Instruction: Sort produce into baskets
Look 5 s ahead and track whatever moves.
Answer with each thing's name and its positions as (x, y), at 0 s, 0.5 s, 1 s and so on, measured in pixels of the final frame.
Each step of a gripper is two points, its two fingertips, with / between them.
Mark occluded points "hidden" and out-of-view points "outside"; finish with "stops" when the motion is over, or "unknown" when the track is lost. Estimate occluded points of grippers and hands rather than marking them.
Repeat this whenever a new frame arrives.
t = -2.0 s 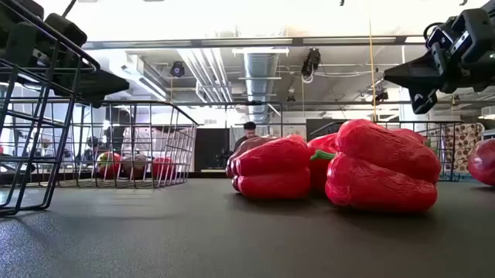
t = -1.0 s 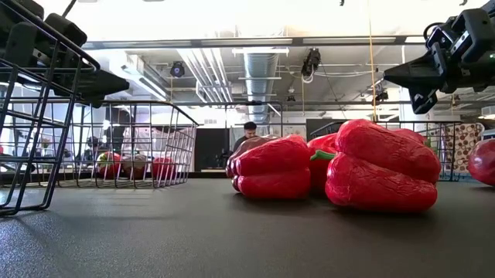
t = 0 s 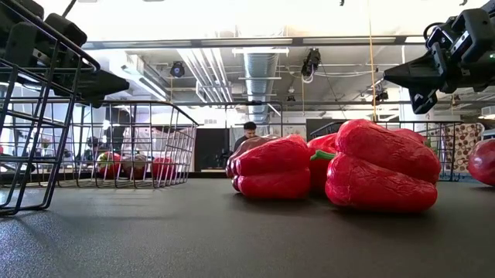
right gripper: (384, 73)/(384, 77) (383, 73)/(383, 77) (383, 73)/(383, 77) (382, 73)/(382, 77) (384, 50)/(384, 54) (385, 36)/(384, 40) outside outside outside outside (407, 103)/(458, 90)

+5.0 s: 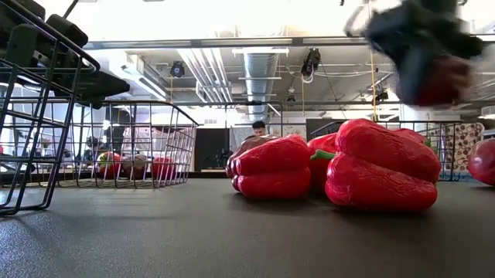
right gripper: (407, 103)/(458, 90) (389, 119)/(433, 111) (370, 136)/(408, 132) (352, 153)/(383, 153) (364, 109)/(393, 110) (408, 99)/(432, 99) (485, 139)/(476, 134) (493, 160)/(486, 153) (493, 175)/(493, 161) stops

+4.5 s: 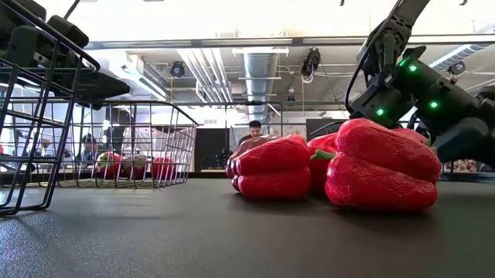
red and yellow pomegranate: hidden hidden (493, 164) (484, 163) (473, 164) (469, 164) (465, 158) (449, 147) (428, 157) hidden (345, 73)
right gripper: (493, 178)/(493, 163) (493, 178)/(493, 163) (493, 178)/(493, 164) (493, 173)/(493, 160) (492, 174)/(493, 162) (473, 179)/(486, 157) (456, 173)/(475, 157) (437, 159)/(461, 142) (407, 167)/(441, 157) (390, 173)/(425, 165) (346, 95)/(378, 94)

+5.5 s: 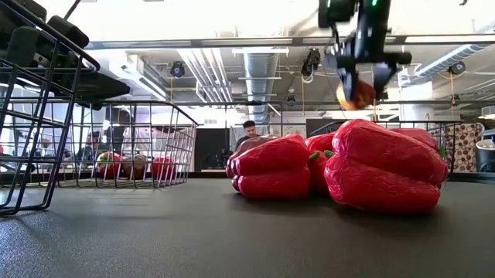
dark red pomegranate: (253, 160) (253, 160) (253, 160) (253, 160) (253, 160) hidden hidden hidden (295, 69) hidden hidden
red bell pepper: (273, 168) (273, 168) (273, 168) (273, 168) (273, 168) (259, 167) (249, 167) stops
right gripper: (349, 101)/(377, 96) (360, 134)/(389, 133) (359, 124)/(385, 122) (315, 118)/(333, 114) (271, 112)/(282, 107) (271, 143)/(267, 138) (268, 167)/(257, 159) (263, 168)/(256, 160) (291, 90)/(296, 85) (321, 96)/(336, 93) (349, 128)/(374, 126)

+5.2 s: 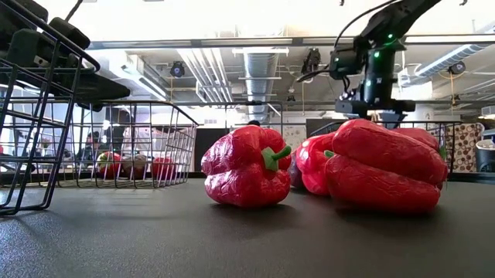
brownish red pomegranate: (306, 168) (306, 168) (306, 168) (306, 168) (306, 168) (306, 168) (303, 160) (300, 122) (342, 92) (383, 119) hidden
right gripper: (360, 141)/(389, 140) (339, 117)/(365, 121) (305, 78)/(329, 92) (297, 105)/(324, 116) (289, 133)/(319, 140) (286, 157)/(318, 161) (286, 167)/(317, 166) (281, 127)/(311, 123) (329, 100)/(354, 89) (368, 130)/(395, 121) (357, 138)/(389, 133)

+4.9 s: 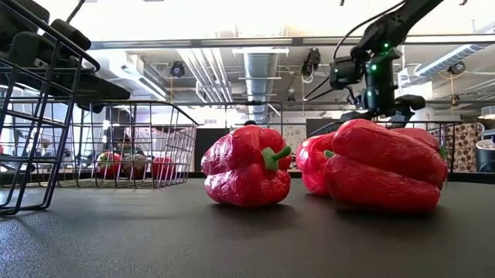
red bell pepper: (331, 164) (331, 164) (331, 164) (331, 164) (331, 164) (331, 164) (319, 163) (305, 164) (288, 162) stops
red bell pepper: (402, 160) (402, 160) (402, 160) (402, 160) (402, 160) (402, 160) hidden (353, 164) (340, 166) (346, 166) (345, 166)
left gripper: (130, 97)/(128, 94) (130, 97)/(128, 94) (130, 97)/(128, 94) (130, 97)/(128, 94) (130, 97)/(128, 94) (130, 97)/(128, 94) (130, 97)/(128, 94) (137, 47)/(135, 43) (147, 49)/(145, 44) (174, 52)/(172, 46) (196, 41)/(195, 36)
right gripper: (362, 145)/(395, 139) (337, 109)/(362, 109) (304, 82)/(321, 88) (258, 90)/(272, 96) (290, 108)/(296, 100) (334, 137)/(321, 136) (328, 145)/(312, 141) (300, 151)/(283, 144) (271, 136)/(265, 130) (269, 107)/(267, 102) (280, 91)/(278, 86)

